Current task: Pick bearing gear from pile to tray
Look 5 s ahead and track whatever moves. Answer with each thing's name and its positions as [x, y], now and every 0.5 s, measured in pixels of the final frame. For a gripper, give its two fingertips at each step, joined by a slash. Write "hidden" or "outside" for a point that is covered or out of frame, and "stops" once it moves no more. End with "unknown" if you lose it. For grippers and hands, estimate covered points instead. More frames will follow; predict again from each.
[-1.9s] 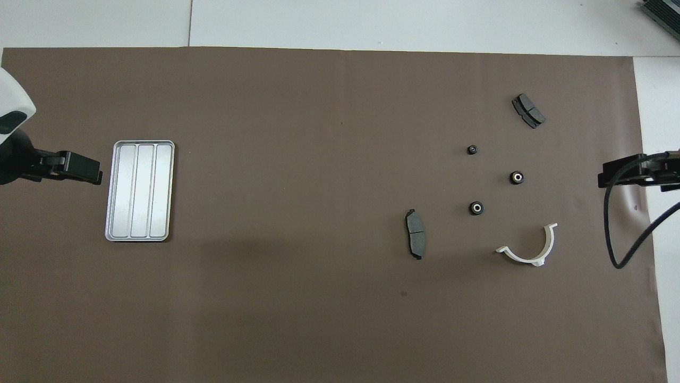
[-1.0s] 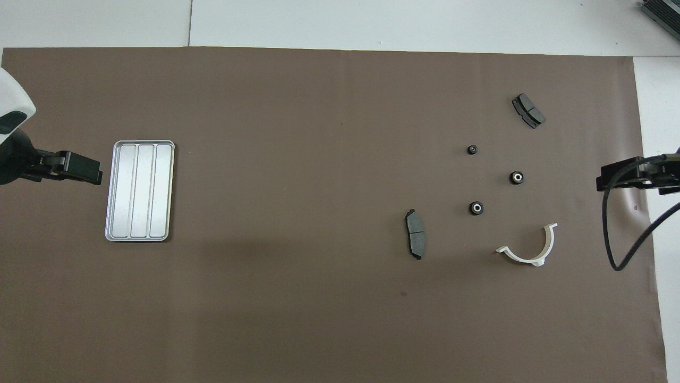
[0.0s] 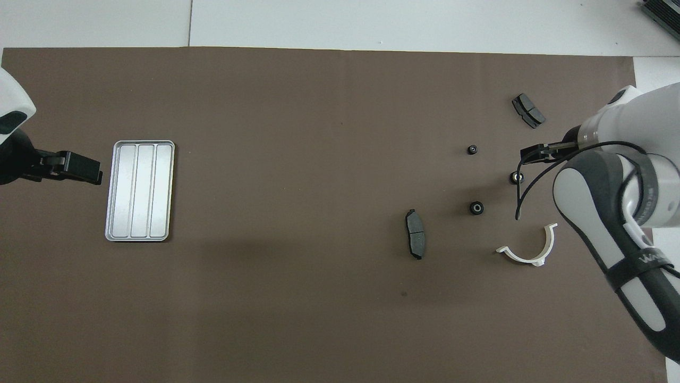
black bearing gear: [516, 178] [516, 178] [516, 178] [516, 178] [516, 178] hidden hidden hidden hidden hidden [318, 171]
robot's left gripper: [95, 177]/[37, 175] [95, 177]/[37, 175] [95, 177]/[37, 175] [95, 177]/[37, 175] [95, 177]/[37, 175] [95, 177]/[37, 175] [95, 177]/[37, 175] [95, 177]/[37, 175] [96, 159]/[39, 157] [144, 148]/[91, 142] [221, 141]/[175, 135]
robot's right gripper: [566, 155]/[524, 159] [546, 165]/[509, 170] [534, 172]/[505, 176] [529, 173]/[506, 176] [523, 172]/[510, 174] [507, 156]/[493, 156] [417, 140]/[402, 138] [340, 157]/[326, 154] [328, 161]/[314, 159] [335, 167]/[306, 162] [414, 144]/[372, 140]

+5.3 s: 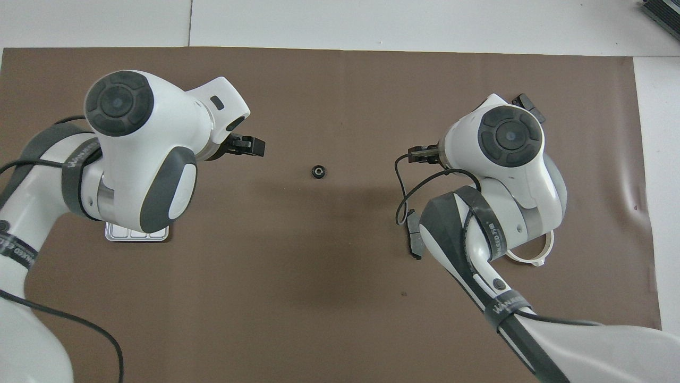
black bearing gear: [318, 171] [318, 171] hidden hidden hidden hidden hidden hidden [134, 210] [131, 215] [131, 215]
robot's left gripper: [253, 148]/[210, 142] [308, 153]/[270, 153] [332, 161]/[304, 163] [330, 168]/[304, 169] [322, 168]/[309, 168] [280, 166]/[266, 167] [209, 177]/[195, 179] [151, 190]/[136, 192] [135, 208]/[121, 210] [142, 202]/[104, 207] [133, 180]/[90, 181]
robot's right gripper: [466, 155]/[423, 157] [503, 177]/[468, 191] [494, 201]/[462, 214] [488, 209]/[466, 218] [490, 211]/[475, 218] [490, 211]/[475, 218] [488, 208]/[473, 215] [488, 207]/[473, 213] [483, 205]/[468, 212] stops

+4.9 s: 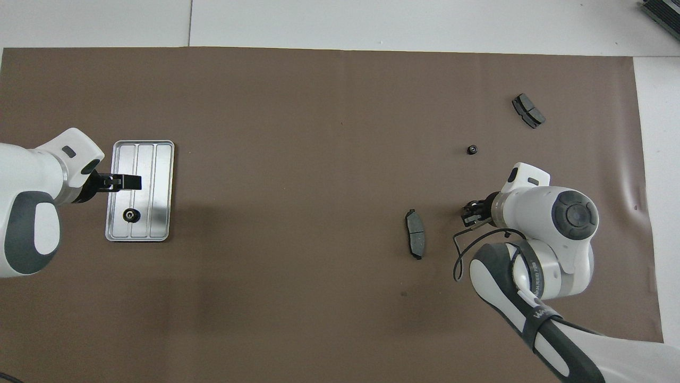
black bearing gear: [475, 207] [474, 202] hidden hidden hidden [321, 171] [321, 171] [321, 171] [321, 171] hidden hidden
robot's left gripper: [135, 183]/[92, 184] [103, 158]/[54, 153] [72, 148]/[15, 141] [73, 152]/[15, 145] [78, 152]/[21, 144] [90, 152]/[33, 142] [148, 139]/[96, 126] [256, 136]/[212, 130] [316, 157]/[278, 156] [337, 165]/[302, 164] [340, 168]/[305, 167]
robot's right gripper: [480, 203]/[468, 208] [478, 192]/[466, 196] [422, 170]/[407, 170] [341, 161]/[326, 160] [331, 169]/[313, 169] [369, 148]/[332, 144] [473, 125]/[433, 127] [503, 139]/[466, 145] [483, 151]/[460, 155] [478, 148]/[464, 150] [475, 147]/[466, 148]

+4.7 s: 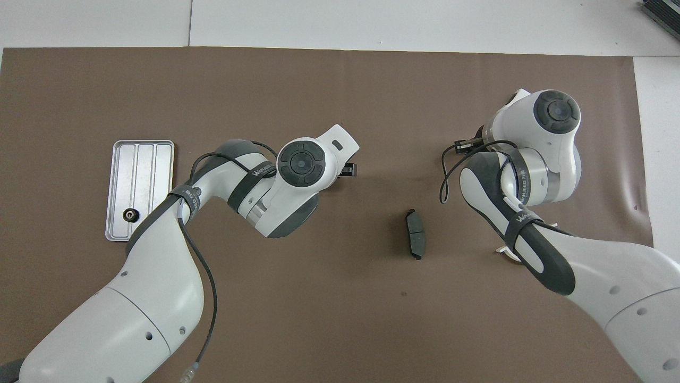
robot's left gripper: [342, 168]/[306, 168] [332, 170]/[307, 170] [318, 165]/[304, 165] [236, 154]/[221, 154] [177, 154]/[162, 155] [147, 161]/[132, 161] [141, 163]/[127, 164] [137, 164]/[114, 166] [154, 150]/[114, 150] [226, 156]/[187, 152] [292, 152]/[253, 151]
robot's right gripper: [475, 148]/[466, 149] [473, 141]/[464, 141] [461, 139]/[451, 138] [403, 146]/[393, 144] [328, 166]/[319, 164] [334, 165]/[312, 161] [406, 131]/[367, 124] [504, 127]/[461, 121] [584, 135]/[536, 127] [655, 163]/[597, 154] [675, 182]/[616, 176]

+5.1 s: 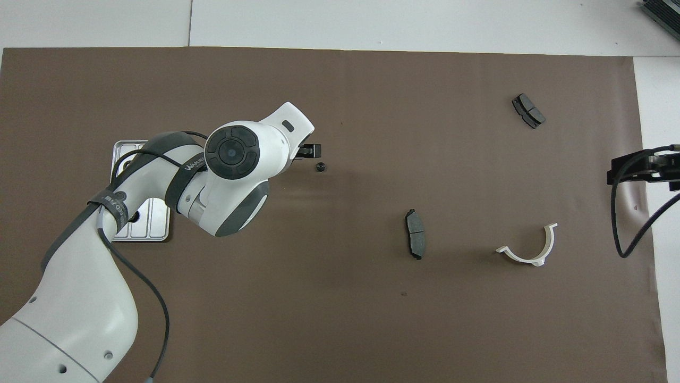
small black bearing gear: [320, 167] [320, 167] hidden hidden hidden hidden hidden hidden [147, 185] stops
robot's left gripper: [306, 148]/[268, 148] [333, 152]/[297, 153] [338, 163]/[304, 163] [333, 167]/[312, 167] [324, 166]/[316, 166] [278, 157]/[268, 157] [221, 160]/[211, 160] [168, 172]/[158, 172] [145, 183]/[136, 183] [151, 184]/[136, 185] [152, 178]/[115, 176]
robot's right gripper: [672, 183]/[613, 177] [662, 187]/[602, 184] [663, 189]/[604, 184] [657, 188]/[598, 185] [651, 190]/[593, 186] [648, 191]/[591, 187] [644, 190]/[587, 187] stops

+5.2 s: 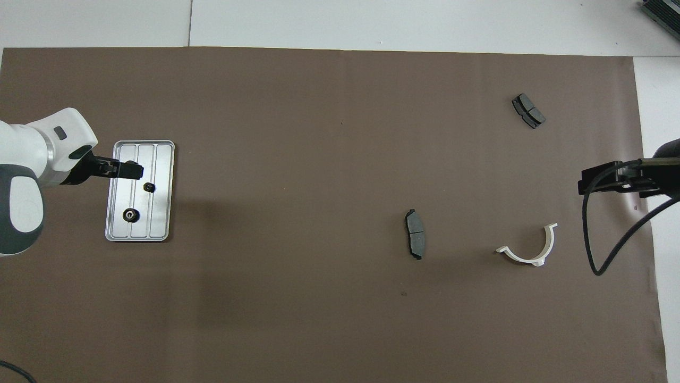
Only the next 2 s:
robot's left gripper: [139, 171]/[98, 165] [95, 156]/[43, 142] [90, 169]/[35, 156] [91, 178]/[37, 166] [87, 185]/[31, 174]

